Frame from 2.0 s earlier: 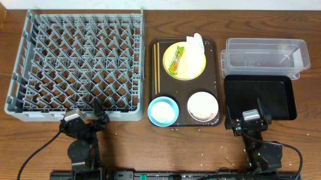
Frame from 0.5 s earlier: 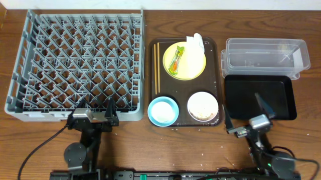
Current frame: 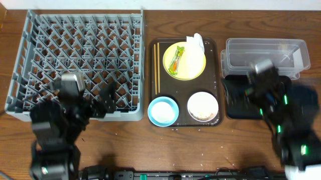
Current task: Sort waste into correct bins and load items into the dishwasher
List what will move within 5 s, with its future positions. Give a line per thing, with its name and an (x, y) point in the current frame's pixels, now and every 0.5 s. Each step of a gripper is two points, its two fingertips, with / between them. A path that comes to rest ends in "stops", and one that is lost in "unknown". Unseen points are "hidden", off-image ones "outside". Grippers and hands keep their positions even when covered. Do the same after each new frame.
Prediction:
white paper napkin: (195, 54) (195, 54) (195, 54) (195, 54) (198, 53) (233, 58) (255, 61) stops
green and orange snack wrapper: (177, 60) (177, 60) (177, 60) (177, 60) (177, 60) (177, 60) (177, 60) (177, 60) hidden hidden (246, 58)
robot's left gripper: (87, 81)/(114, 82) (96, 81)/(119, 78) stops
robot's right gripper: (221, 77)/(250, 63) (200, 54)/(218, 46) (192, 55)/(207, 54) (189, 63)/(199, 63) (196, 59)/(196, 59) (248, 54)/(248, 54) (230, 34)/(237, 41) (170, 51)/(187, 50) (175, 62)/(183, 62) (190, 53)/(190, 53) (246, 53)/(246, 53)

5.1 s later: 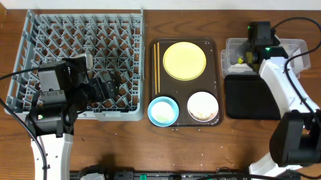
white cup: (162, 111) (162, 111) (162, 111) (164, 106) (165, 100) (167, 82) (161, 75) (151, 83) (149, 83) (150, 82) (150, 77)
robot's left gripper: (96, 81)/(120, 78) (96, 81)/(120, 78) (96, 81)/(120, 78) (96, 81)/(120, 78) (98, 79)/(121, 76) (118, 69)/(134, 71) (140, 79)/(146, 87) (151, 87)/(153, 96) (152, 85)/(153, 95) (152, 83)/(153, 94) (151, 82)/(154, 90)
robot's right gripper: (250, 53)/(252, 55) (222, 38)/(232, 43) (179, 76)/(189, 74) (163, 106)/(171, 98) (170, 103)/(170, 103) (179, 63)/(179, 63) (162, 72)/(162, 72) (153, 73)/(153, 73) (153, 72)/(153, 72) (156, 72)/(156, 72) (157, 71)/(156, 71)

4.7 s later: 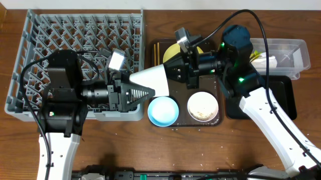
white cup: (150, 81) (149, 75) (111, 80) hidden hidden (83, 102) hidden hidden hidden hidden hidden
white bowl: (203, 107) (203, 107) (203, 107) (203, 107) (203, 107) (203, 107) (203, 107) (203, 107) (206, 103) (204, 99) (232, 87)
rice food scraps: (203, 110) (203, 110) (203, 110) (203, 110) (203, 110) (203, 110) (203, 110) (203, 110) (206, 107) (204, 103) (234, 92)
robot's left gripper: (152, 84)/(153, 92) (149, 78)/(153, 85) (102, 90)/(115, 84) (68, 103)/(82, 92) (68, 104)/(86, 88) (68, 95)/(87, 79) (101, 84)/(122, 83) (116, 86)/(138, 92) stops
robot's right gripper: (156, 71)/(156, 71) (160, 75)/(159, 61) (178, 60)/(184, 53) (167, 74)/(187, 72) (167, 75)/(187, 71) (167, 75)/(188, 71) (187, 87)/(201, 86) (183, 106)/(191, 104) (192, 104)/(192, 104) (191, 97)/(191, 97) (225, 81)/(225, 81)

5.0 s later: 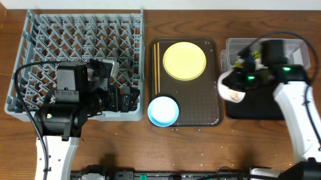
white bowl: (232, 87) (238, 87) (245, 87) (249, 87) (247, 87) (244, 87) (233, 91) (215, 97) (198, 103) (195, 105) (195, 105)
rice food scraps: (234, 92) (241, 97) (247, 101) (253, 105) stops
robot's right gripper: (225, 81)/(225, 81) (244, 78)/(244, 78) (251, 86)/(251, 86) (254, 83)/(254, 83) (254, 84)/(254, 84) (253, 83)/(253, 83) (222, 91)/(222, 91) (187, 108)/(187, 108) (179, 95)/(197, 88) (199, 62)/(215, 63) (183, 62)/(195, 62)

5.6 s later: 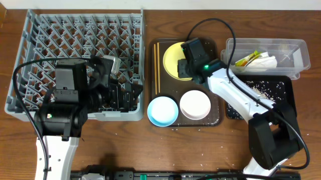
yellow plate: (185, 61) (186, 62) (188, 65) stops
wooden chopstick: (159, 67) (159, 67) (159, 67) (159, 67) (160, 68) (161, 68) (162, 68) (162, 68) (162, 69) (148, 48) (132, 59)
robot's left gripper: (119, 80)/(142, 87) (130, 78)/(154, 86) (138, 78)/(162, 86) (147, 79)/(168, 86) (158, 74)/(165, 77) (159, 75)/(166, 77) (158, 76)/(166, 77) (162, 77)/(163, 77) (161, 76)/(162, 76) (146, 62)/(147, 62) (132, 71)/(133, 71)
robot's right gripper: (184, 66)/(189, 66) (194, 68)/(196, 68) (204, 72)/(207, 72) (202, 55)/(213, 55) (205, 60)/(217, 60) (206, 64)/(217, 65) stops

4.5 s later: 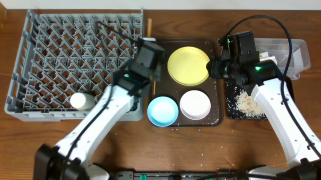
wooden chopstick: (148, 48) (132, 59) (136, 66) hidden (138, 71) (138, 71) (138, 71) (138, 71) (138, 71) hidden hidden
wooden chopstick: (155, 69) (155, 69) (155, 69) (155, 69) (155, 69) (155, 69) (157, 69) (163, 69) (164, 65) (144, 50) (136, 61)
robot's left gripper: (146, 62)/(147, 62) (132, 71)/(133, 71) (131, 74)/(135, 74) (139, 66)/(150, 67) (153, 79)/(166, 81) (152, 77)/(164, 80) (156, 75)/(165, 77) (164, 78)/(165, 78) (163, 77)/(163, 78) (143, 65)/(144, 66) (131, 75)/(132, 75)

